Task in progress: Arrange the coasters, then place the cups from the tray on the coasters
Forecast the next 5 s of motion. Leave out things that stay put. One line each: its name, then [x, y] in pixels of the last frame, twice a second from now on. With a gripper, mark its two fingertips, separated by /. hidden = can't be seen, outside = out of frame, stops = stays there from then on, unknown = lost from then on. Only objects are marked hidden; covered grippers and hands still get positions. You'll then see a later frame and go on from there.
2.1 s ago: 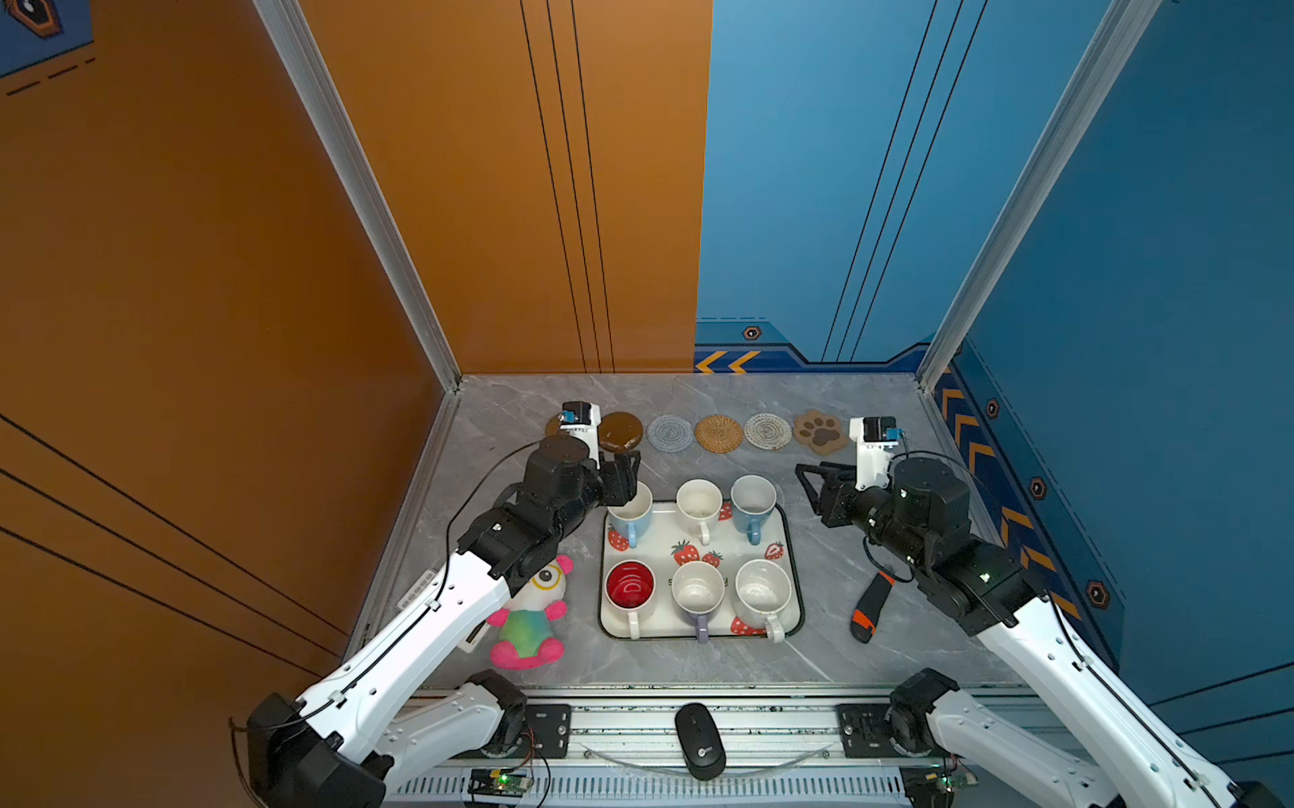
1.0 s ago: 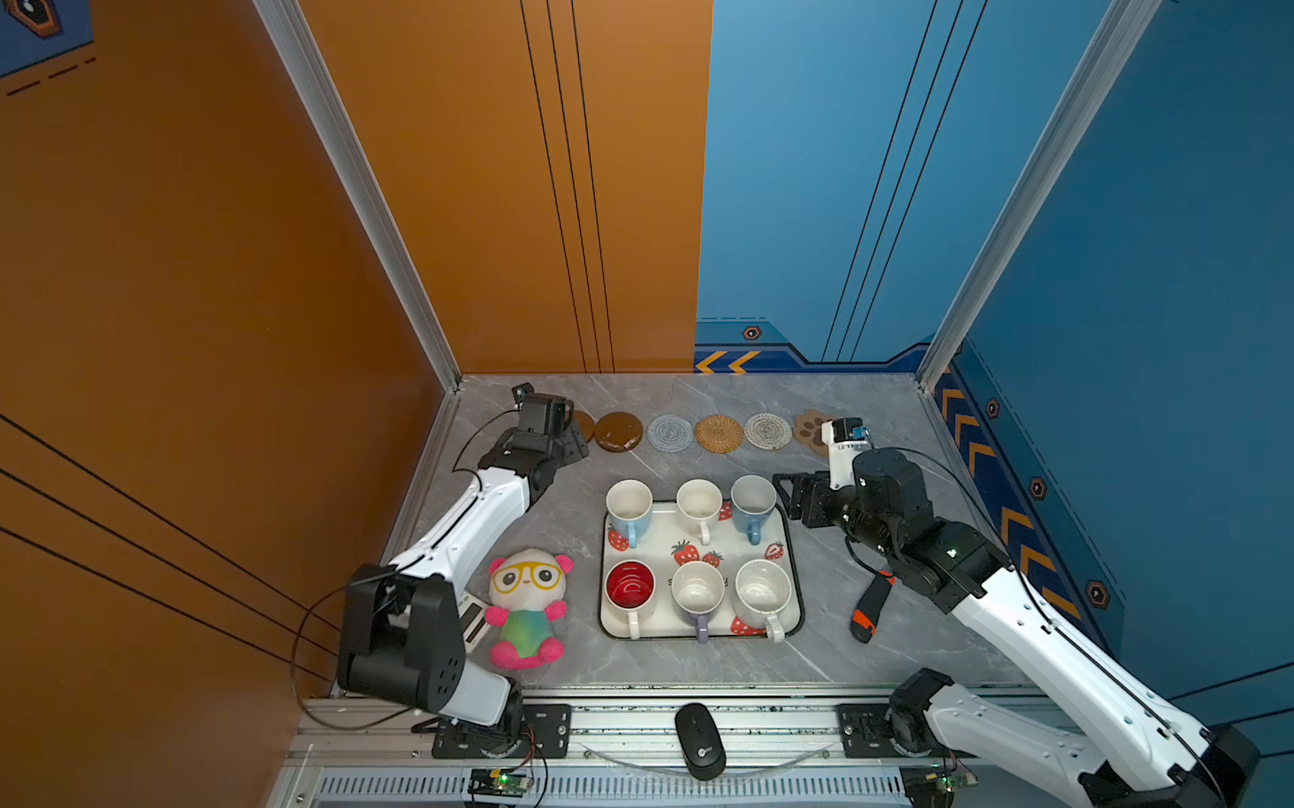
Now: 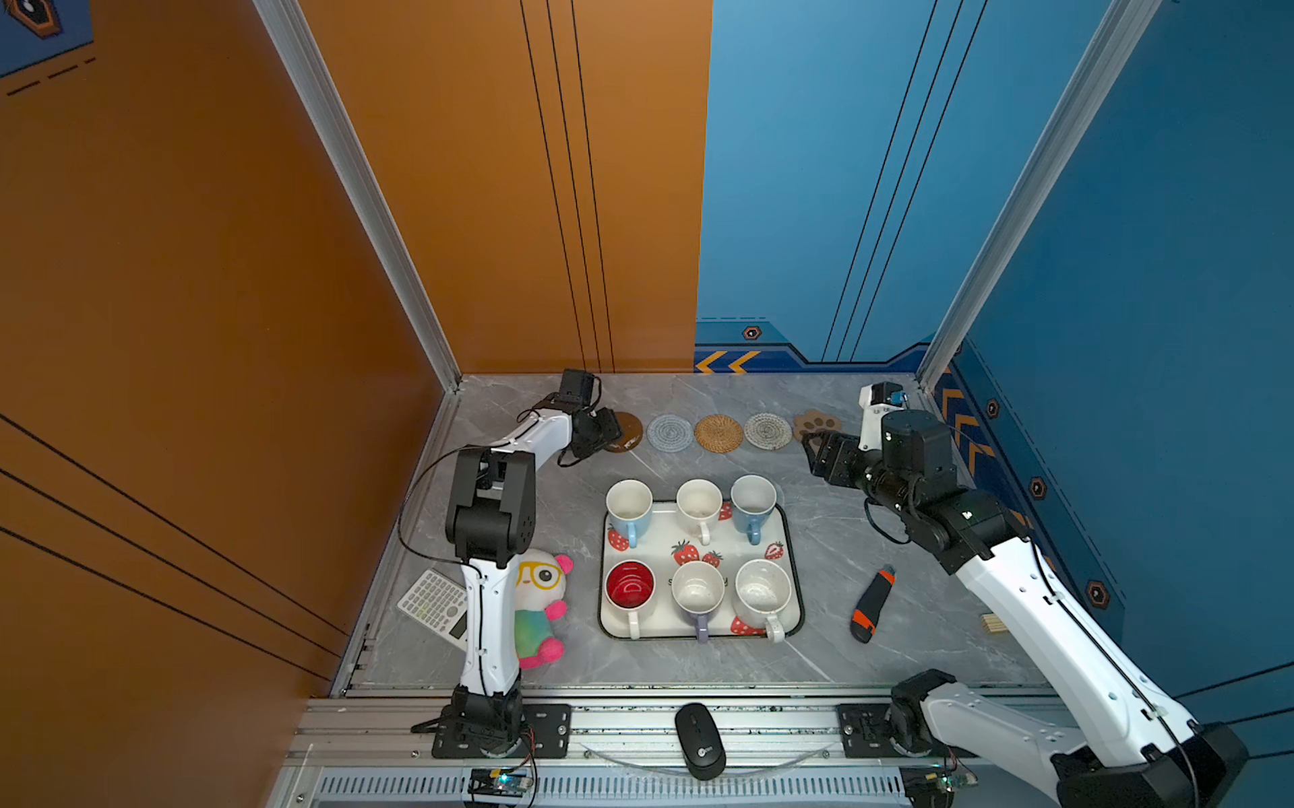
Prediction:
robot's left gripper: [600, 441]/[621, 428] [603, 439]/[624, 426] [601, 437]/[622, 424] [597, 401]/[624, 392] [623, 452]/[659, 455] [605, 460]/[646, 464] stops
robot's right gripper: [806, 439]/[844, 446] [809, 438]/[846, 445] [807, 438]/[844, 445] [804, 442]/[841, 449] [773, 471]/[809, 474] [759, 503]/[795, 503] [750, 523]/[785, 523] [746, 533]/[775, 532] [745, 531]/[765, 530] stops

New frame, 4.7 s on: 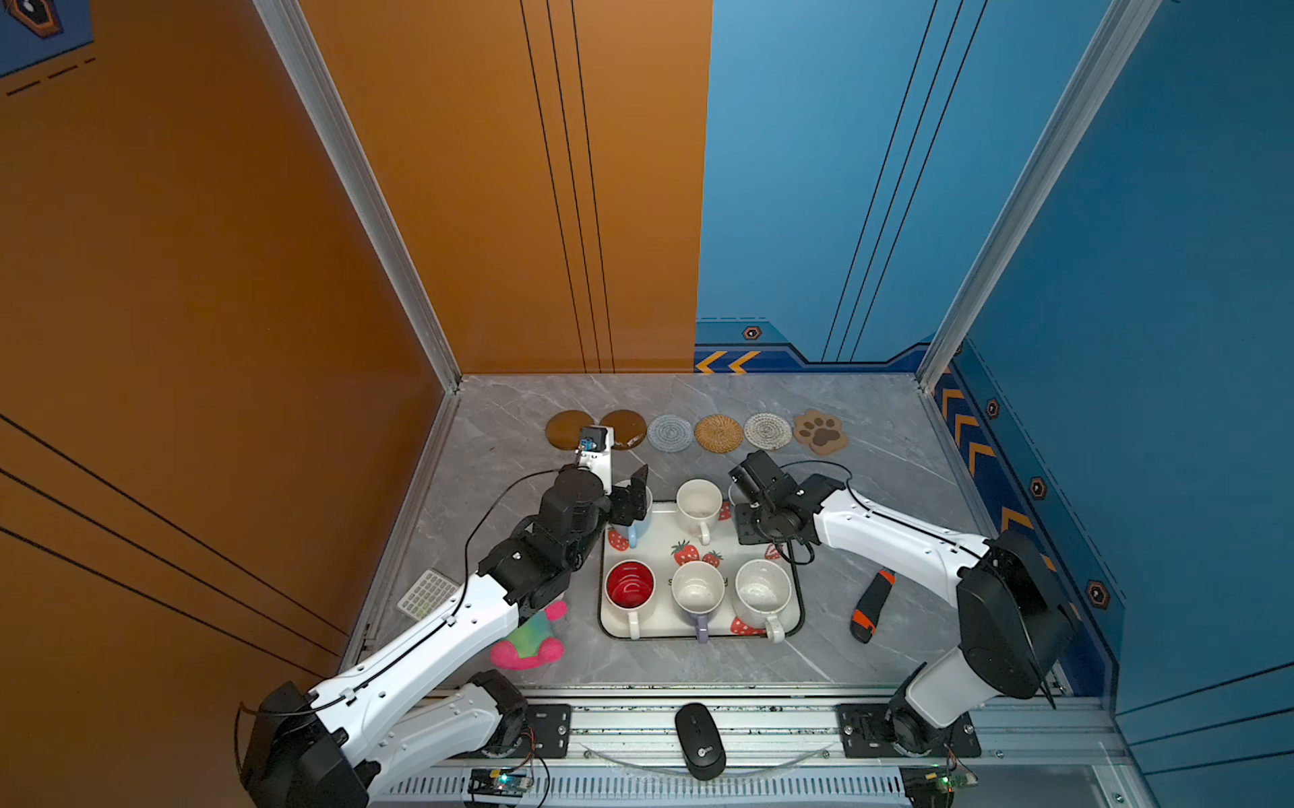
blue patterned mug: [752, 505] [752, 505] [752, 505] [753, 503] [757, 490] [766, 475] [806, 428] [834, 407] [839, 396] [836, 400] [833, 407]
robot's right gripper: [745, 527]/[761, 526] [746, 530]/[761, 528] [748, 530]/[759, 529] [752, 529]/[757, 529] [754, 525]/[759, 524] [767, 505]/[773, 505] [807, 458]/[813, 458] [834, 440]/[839, 440] [831, 417]/[835, 418] [829, 425]/[834, 426] [826, 430]/[831, 431]

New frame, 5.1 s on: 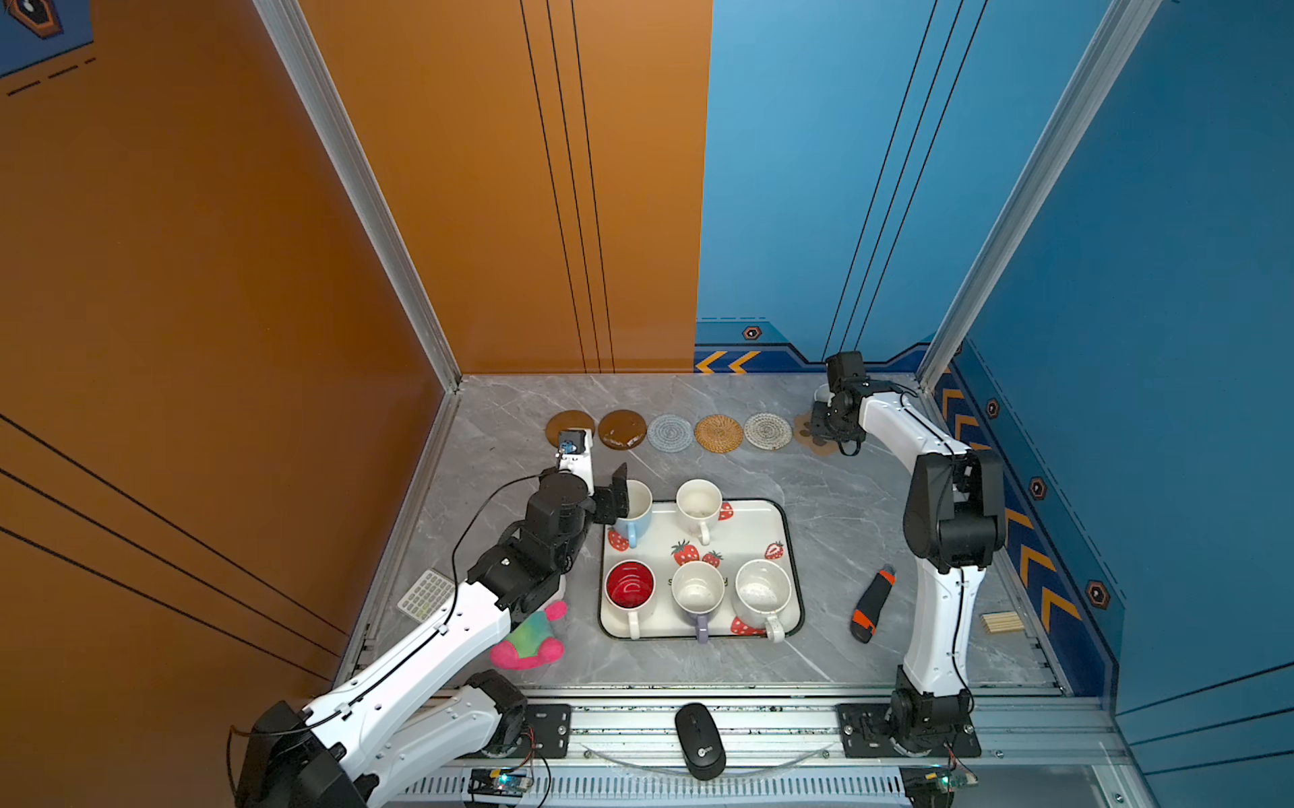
robot's left gripper: [576, 464]/[622, 467] [576, 464]/[622, 467] [576, 464]/[622, 466] [575, 464]/[621, 466] [573, 462]/[619, 465] [570, 462]/[617, 464] [568, 463]/[614, 465] [569, 469]/[615, 471] [572, 471]/[618, 469] [586, 466]/[634, 469] [596, 474]/[646, 482]
robot's right gripper: [826, 430]/[831, 431] [826, 429]/[831, 430] [826, 433]/[830, 434] [826, 436]/[830, 437] [825, 436]/[830, 437] [813, 439]/[839, 444] [827, 419]/[862, 426] [809, 390]/[855, 399] [779, 424]/[818, 435] [782, 424]/[821, 439] [793, 427]/[830, 443]

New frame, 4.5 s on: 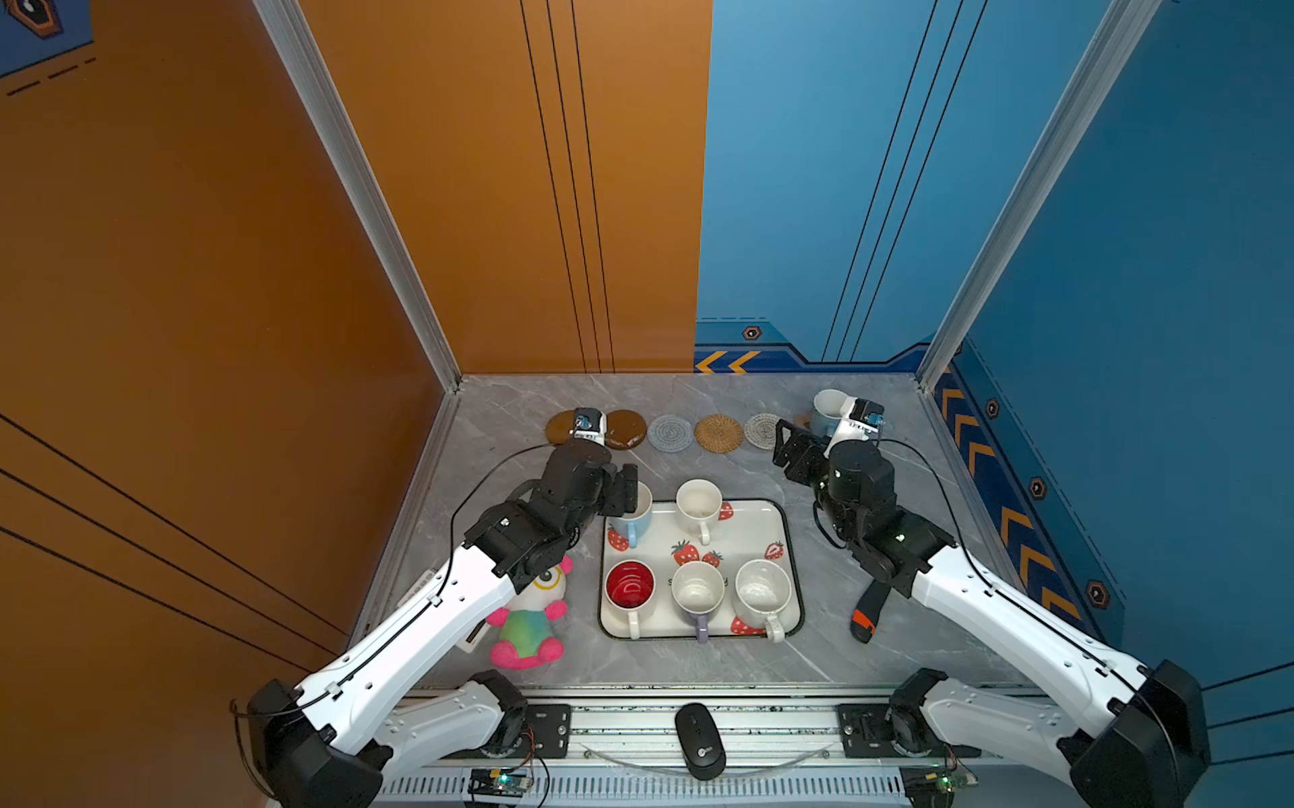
robot's left gripper: [586, 466]/[634, 469] [596, 474]/[646, 482] [606, 490]/[653, 499] [615, 510]/[660, 518] [620, 526]/[659, 532] [616, 530]/[648, 533] [617, 524]/[642, 524] [620, 527]/[640, 527] stops
robot's right gripper: [782, 424]/[821, 439] [793, 427]/[830, 443] [802, 426]/[837, 444] stops

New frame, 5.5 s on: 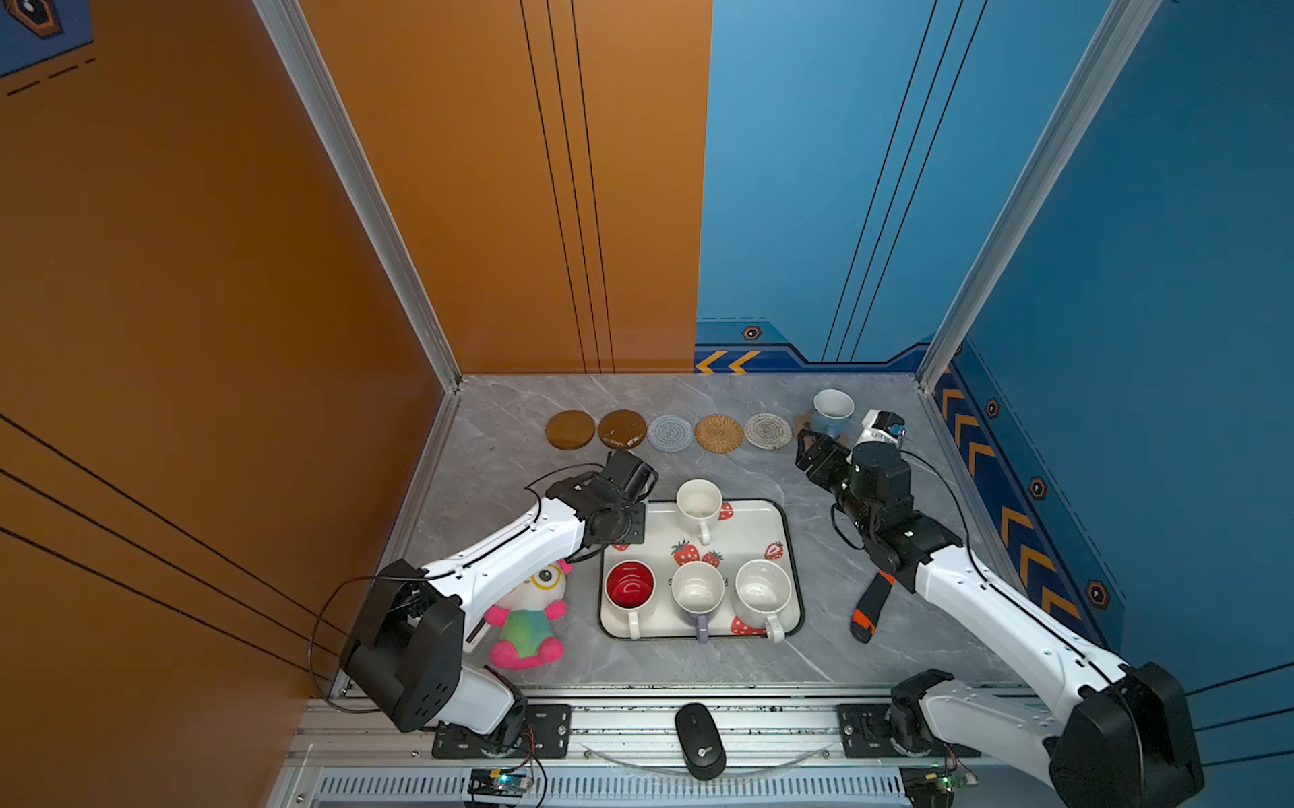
robot's left gripper: [623, 524]/[629, 524] [606, 501]/[612, 500] [575, 464]/[581, 463] [572, 438]/[577, 437] [570, 432]/[575, 431] stops

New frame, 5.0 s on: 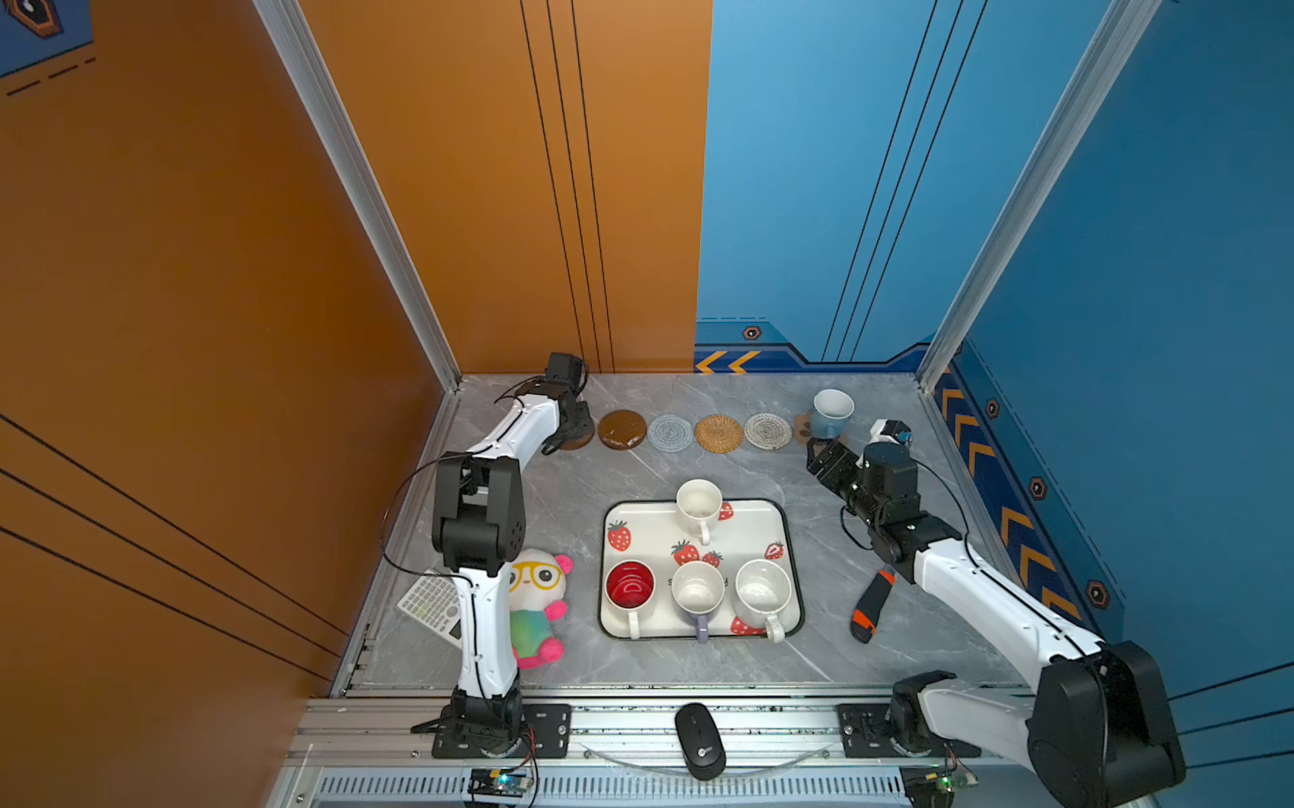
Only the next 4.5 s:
robot's left gripper: [567, 427]/[572, 426] [567, 428]/[572, 427] [565, 424]/[574, 422] [566, 420]/[581, 418] [581, 407]/[599, 404] [619, 441]/[646, 441] [611, 449]/[641, 449] [602, 452]/[641, 452] [596, 454]/[638, 454] [587, 456]/[632, 455]
robot's right gripper: [812, 443]/[842, 465] [812, 444]/[841, 465] [812, 444]/[842, 466] [812, 444]/[841, 466] [810, 441]/[839, 462] [774, 427]/[807, 443] [743, 449]/[782, 454] [731, 475]/[771, 476] [722, 492]/[762, 490] [704, 519]/[745, 512]

